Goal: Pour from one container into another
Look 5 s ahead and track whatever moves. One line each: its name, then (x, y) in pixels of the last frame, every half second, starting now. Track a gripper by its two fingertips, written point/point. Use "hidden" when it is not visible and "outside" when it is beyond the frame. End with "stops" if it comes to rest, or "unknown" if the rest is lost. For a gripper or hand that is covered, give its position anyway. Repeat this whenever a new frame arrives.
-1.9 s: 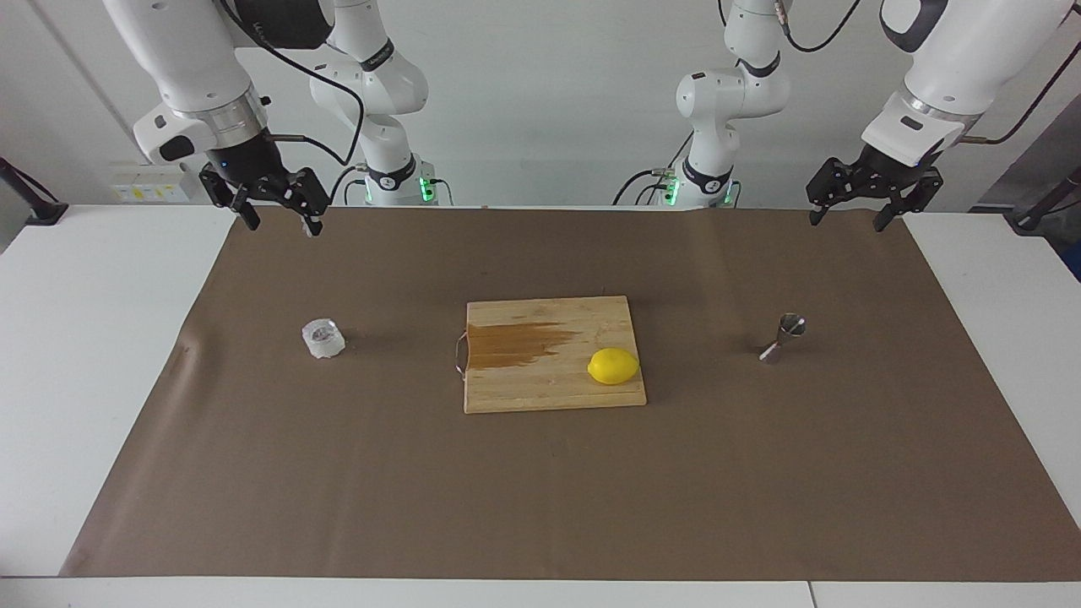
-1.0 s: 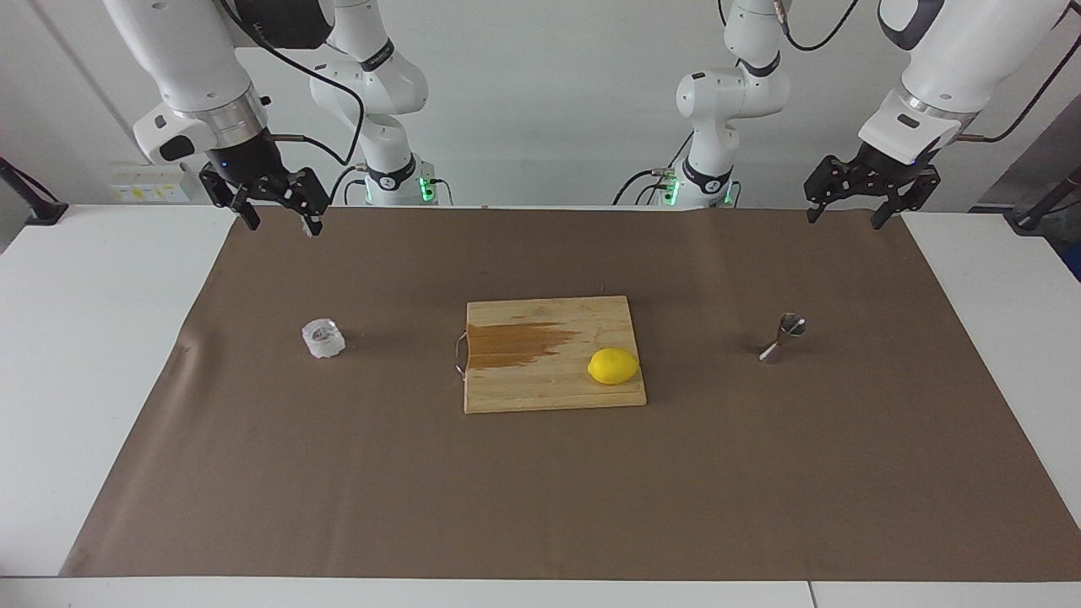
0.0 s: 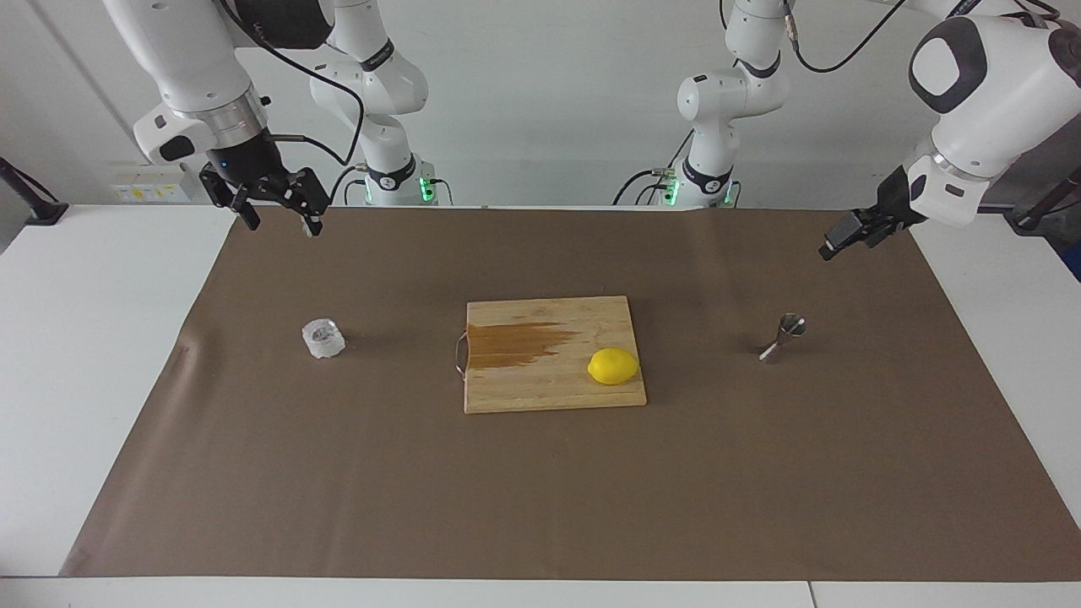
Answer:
robot's left gripper: (827, 254)/(868, 242) (823, 262)/(837, 237) (842, 292)/(821, 254) (838, 314)/(802, 279) (820, 324)/(781, 293) (819, 334)/(777, 304) (815, 343)/(773, 314) (817, 345)/(774, 316) (815, 345)/(775, 318) (800, 343)/(777, 327) (800, 344)/(776, 327)

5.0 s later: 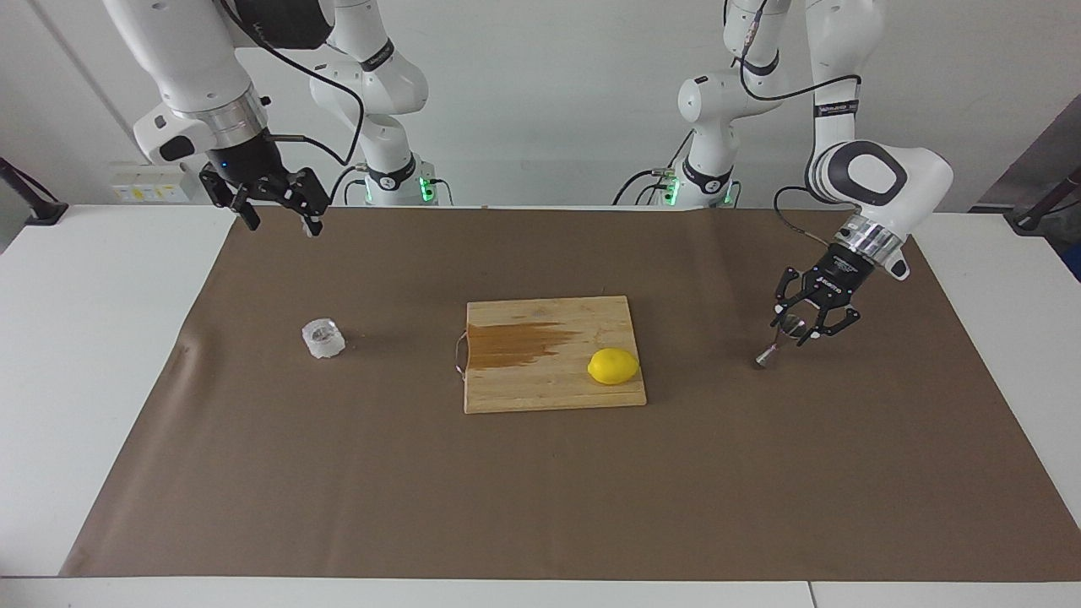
metal jigger: (779, 343) (712, 328) (637, 317) (554, 318) (517, 322) (506, 326) stops
robot's left gripper: (800, 344)/(777, 328) (754, 333)/(732, 311) (653, 318)/(633, 296) (561, 315)/(542, 296) (519, 324)/(501, 307) (510, 325)/(493, 310) (520, 326)/(488, 297) (547, 324)/(513, 294) (592, 348)/(566, 314) (659, 359)/(652, 328) (709, 347)/(738, 324)

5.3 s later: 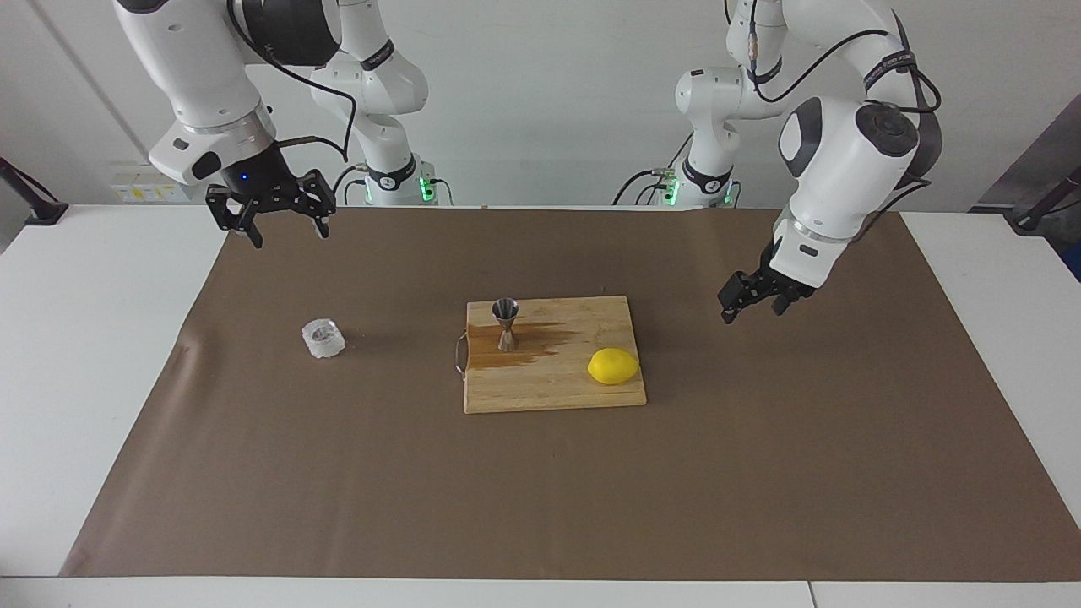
small clear glass: (323, 338) (323, 338) (323, 338) (323, 338) (323, 338) (323, 338) (324, 338) (320, 337) (326, 331) (359, 315) (398, 298)
robot's left gripper: (728, 320)/(774, 311) (761, 280)/(815, 281) (775, 253)/(832, 255) (808, 228)/(866, 228) stops
robot's right gripper: (262, 241)/(323, 233) (269, 275)/(321, 245) (270, 318)/(297, 276) (295, 345)/(306, 304) (310, 351)/(318, 312) (315, 357)/(322, 319) (322, 360)/(328, 326) (319, 354)/(323, 335) (323, 348)/(329, 328) (354, 336)/(362, 315) (394, 319)/(402, 299)

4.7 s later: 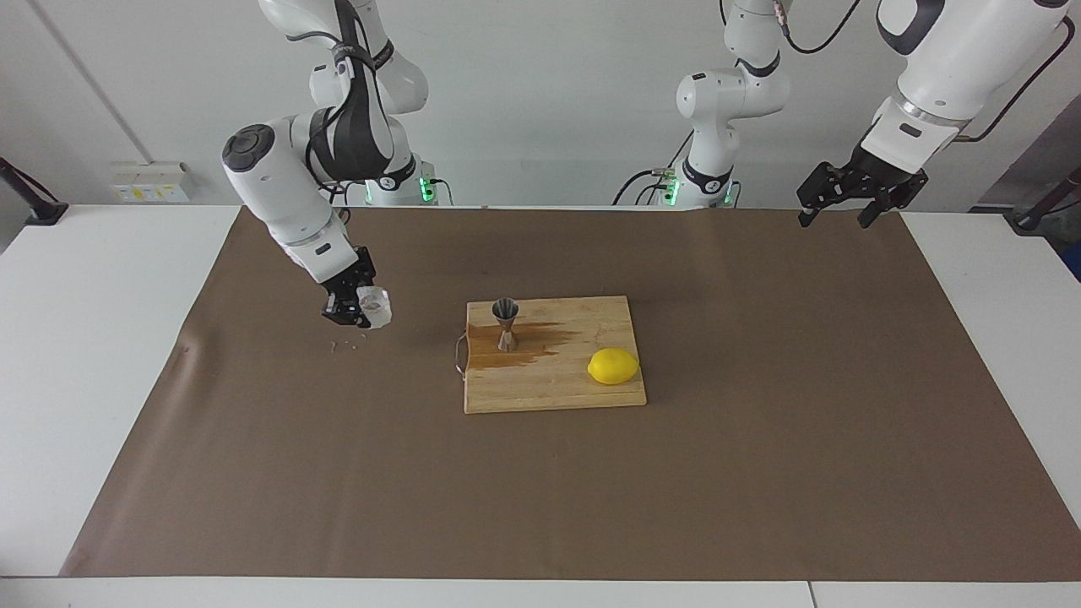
small clear glass: (372, 307) (413, 292) (442, 290) (462, 297) (470, 304) stops
robot's right gripper: (367, 326)/(375, 304) (405, 312)/(415, 292) (439, 306)/(446, 286) (461, 316)/(465, 295) (463, 321)/(464, 301) (471, 319)/(468, 300) stops

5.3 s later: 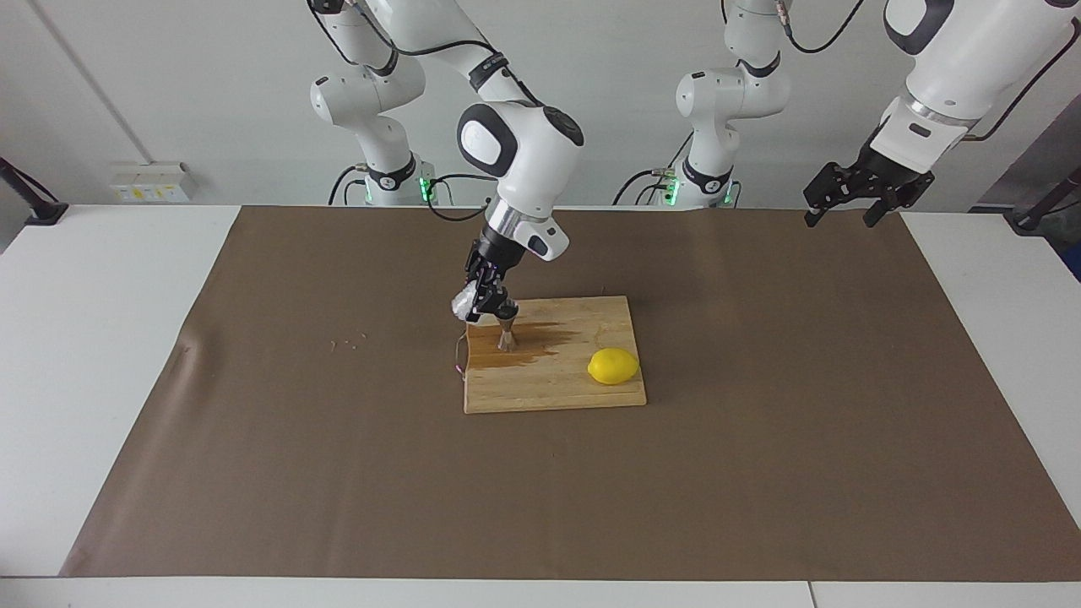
small clear glass: (473, 302) (440, 316) (403, 332) (374, 338) (362, 338) stops
robot's right gripper: (471, 320)/(467, 301) (443, 329)/(443, 308) (395, 350)/(398, 328) (370, 355)/(374, 334) (358, 354)/(362, 332) (347, 361)/(355, 320) (332, 347)/(354, 306) (296, 333)/(347, 299) (263, 292)/(329, 278) (246, 230)/(311, 232) (255, 233)/(318, 237)

